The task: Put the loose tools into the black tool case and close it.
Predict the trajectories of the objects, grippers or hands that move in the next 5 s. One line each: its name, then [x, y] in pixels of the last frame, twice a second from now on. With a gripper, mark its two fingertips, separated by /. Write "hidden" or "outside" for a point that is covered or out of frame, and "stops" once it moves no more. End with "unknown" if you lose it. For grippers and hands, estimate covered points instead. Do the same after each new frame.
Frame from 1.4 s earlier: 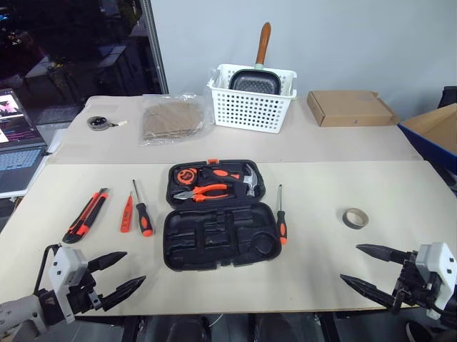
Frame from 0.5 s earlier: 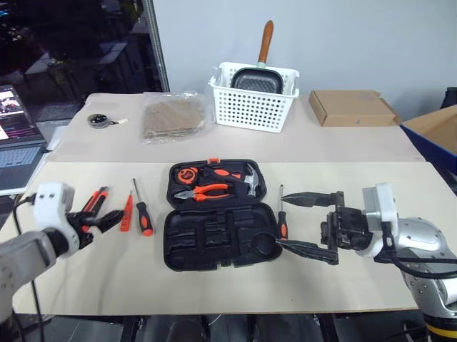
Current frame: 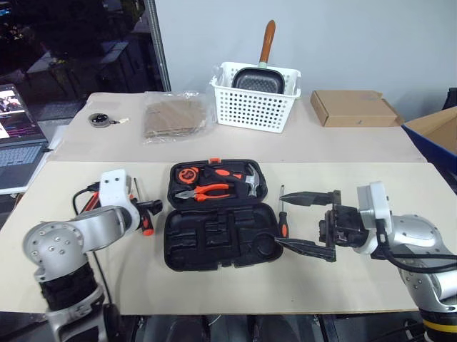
black tool case: [218, 215] [218, 215] [218, 215] [218, 215] [218, 215] [218, 215] [218, 214] [210, 210] [205, 208] stops
black and orange screwdriver: [142, 212] [158, 213] [174, 214] [191, 212] [202, 214] [204, 221] [201, 217] [193, 209] [191, 206] stops
left gripper: [136, 205]/[161, 204] [151, 207]/[167, 211] [166, 210]/[172, 219] [183, 209]/[180, 220] [193, 212]/[191, 221] [195, 217]/[193, 227] [192, 213]/[190, 224] [184, 204]/[181, 215] [181, 200]/[178, 213] [188, 179]/[188, 192] [195, 196]/[197, 201]
right gripper: [279, 197]/[274, 239] [290, 204]/[283, 244] [301, 210]/[291, 248] [311, 215]/[298, 251] [313, 215]/[300, 251] [314, 214]/[303, 252] [317, 214]/[306, 252] [317, 214]/[307, 252] [317, 215]/[307, 253] [316, 214]/[306, 252] [315, 210]/[304, 248]

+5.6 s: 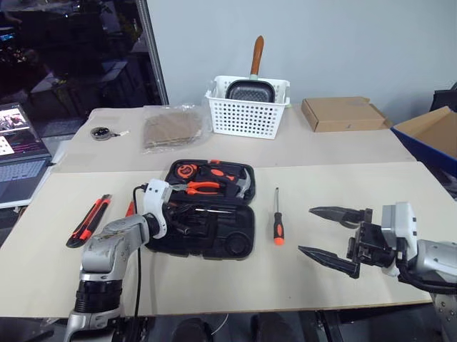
black and orange screwdriver: [283, 220] [283, 220] [285, 220] [288, 220] [271, 201] [218, 221] [214, 220] stops
orange and black utility knife: [86, 216] [86, 216] [86, 216] [86, 216] [76, 221] stops
left gripper: [191, 204]/[194, 207] [199, 204]/[205, 214] [200, 212]/[208, 240] [196, 215]/[205, 254] [169, 220]/[183, 261] [119, 245]/[132, 284] [119, 247]/[133, 287] [122, 247]/[135, 287] [125, 245]/[138, 285] [129, 241]/[142, 281] [132, 241]/[144, 281]
right gripper: [308, 210]/[298, 247] [301, 205]/[282, 225] [297, 212]/[277, 224] [296, 215]/[281, 222] [275, 197]/[265, 205] [221, 216]/[216, 226] [219, 214]/[214, 225] [217, 213]/[213, 224] [215, 214]/[212, 223] [207, 217]/[205, 221] [206, 218]/[204, 222]

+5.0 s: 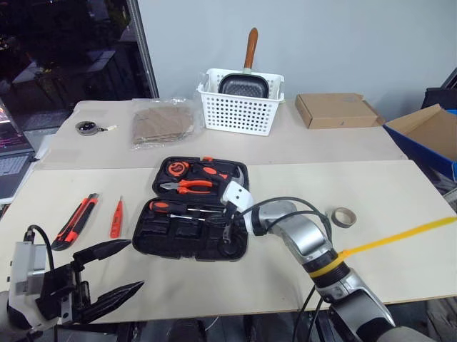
orange voltage tester pen: [119, 217] [119, 217] [119, 217] [121, 216] [114, 199] [161, 197] [177, 214] [180, 222] stops
orange and black utility knife: [76, 221] [77, 220] [81, 218] hidden [81, 218] [81, 218] [81, 218] hidden hidden hidden [88, 215]
roll of tape: [346, 217] [346, 217] hidden hidden hidden hidden [358, 222] stops
left gripper: [132, 241]/[144, 281] [100, 216]/[128, 229] [89, 216]/[118, 218] [111, 214]/[128, 217] [106, 198]/[121, 201] [156, 192]/[164, 200] [170, 209]/[174, 220] [174, 215]/[177, 229] [176, 215]/[179, 227] [182, 212]/[182, 223] [190, 214]/[192, 217]
right gripper: [206, 218]/[204, 222] [211, 203]/[210, 216] [248, 192]/[247, 230] [259, 198]/[258, 240] [258, 193]/[257, 237] [271, 208]/[269, 250] [293, 216]/[291, 256] [292, 221]/[291, 262] [293, 224]/[290, 266] [291, 223]/[289, 264] [291, 221]/[288, 262]

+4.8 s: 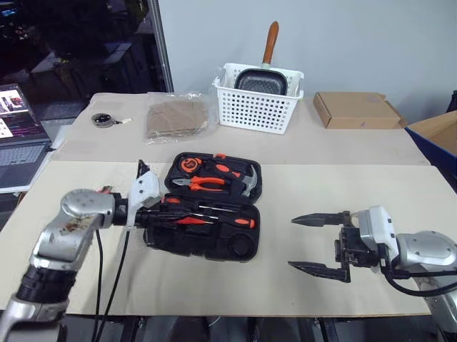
orange and black utility knife: [88, 215] [88, 215] [88, 215] hidden [84, 217] [84, 217] [89, 204] [154, 197] [168, 218] [180, 233] [186, 238]
left gripper: [190, 212]/[192, 214] [190, 217]/[192, 220] [189, 218]/[191, 221] [127, 183]/[144, 191] [64, 212]/[95, 214] [74, 224]/[95, 225] [81, 210]/[99, 211] [146, 194]/[156, 210] [154, 212]/[160, 230] [162, 224]/[166, 242] [167, 227]/[170, 246]
right gripper: [291, 221]/[288, 262] [291, 222]/[288, 262] [291, 222]/[288, 263] [273, 210]/[271, 253] [268, 212]/[267, 254] [266, 206]/[264, 248] [263, 201]/[260, 244] [279, 216]/[276, 256] [303, 218]/[299, 259] [309, 221]/[305, 263] [302, 219]/[299, 262]

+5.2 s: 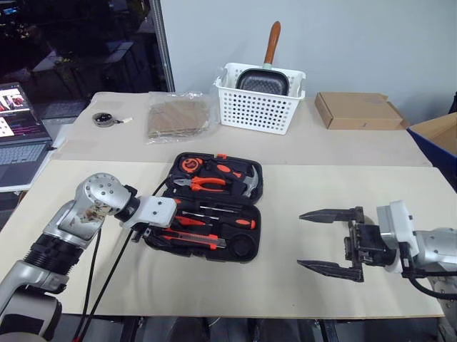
roll of tape: [358, 222] [358, 222] [358, 222] [358, 222] [358, 222] [355, 219] [358, 220] [356, 217] [293, 215] [236, 239] [239, 246]
left gripper: [168, 227]/[171, 247] [184, 196]/[182, 227] [195, 227]/[196, 236] [202, 228]/[205, 233] [208, 214]/[211, 224] [223, 213]/[232, 254] [224, 221]/[233, 267] [227, 215]/[236, 263] [202, 209]/[217, 251] [154, 229]/[166, 271] [150, 232]/[163, 274]
right gripper: [298, 217]/[296, 261] [294, 214]/[292, 257] [294, 214]/[292, 256] [308, 210]/[298, 246] [330, 199]/[309, 225] [363, 207]/[341, 221] [353, 212]/[336, 220] [351, 214]/[343, 219] [292, 217]/[285, 224] [239, 245]/[234, 256] [247, 249]/[242, 261]

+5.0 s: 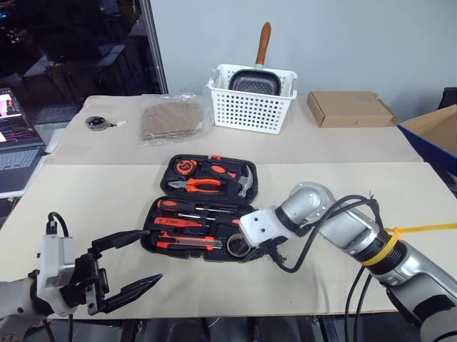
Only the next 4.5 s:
black tool case: [202, 208] [202, 208] [200, 208] [200, 208] [204, 191] [206, 187] [206, 198] [215, 226] [215, 226] [207, 212]
black and orange screwdriver: [189, 207] [189, 207] [184, 207] [185, 206] [189, 195] [191, 199] [193, 202] hidden hidden hidden
black and orange screwdriver: [221, 221] [221, 221] [218, 220] [220, 220] [223, 208] [226, 210] [226, 217] hidden hidden hidden
orange voltage tester pen: [179, 222] [179, 222] [174, 223] [175, 223] [180, 211] [183, 215] [183, 217] hidden hidden hidden
orange and black utility knife: [185, 242] [185, 242] [181, 242] [182, 241] [188, 229] [191, 233] [189, 236] hidden hidden hidden
roll of tape: [239, 246] [239, 246] [236, 247] [236, 246] [241, 231] [246, 234] [241, 242] hidden hidden hidden
left gripper: [150, 232]/[163, 274] [137, 187]/[161, 207] [159, 174]/[160, 179] [162, 175]/[163, 181] [167, 167]/[168, 174] [164, 169]/[164, 174] [151, 175]/[167, 202] [130, 196]/[141, 224] [152, 208]/[156, 247] [159, 225]/[162, 272]
right gripper: [247, 249]/[242, 261] [222, 209]/[224, 232] [245, 174]/[243, 179] [252, 174]/[250, 179] [258, 162]/[256, 169] [261, 160]/[260, 164] [268, 180]/[267, 185] [293, 215]/[288, 230] [281, 267]/[281, 279] [249, 238]/[247, 243]

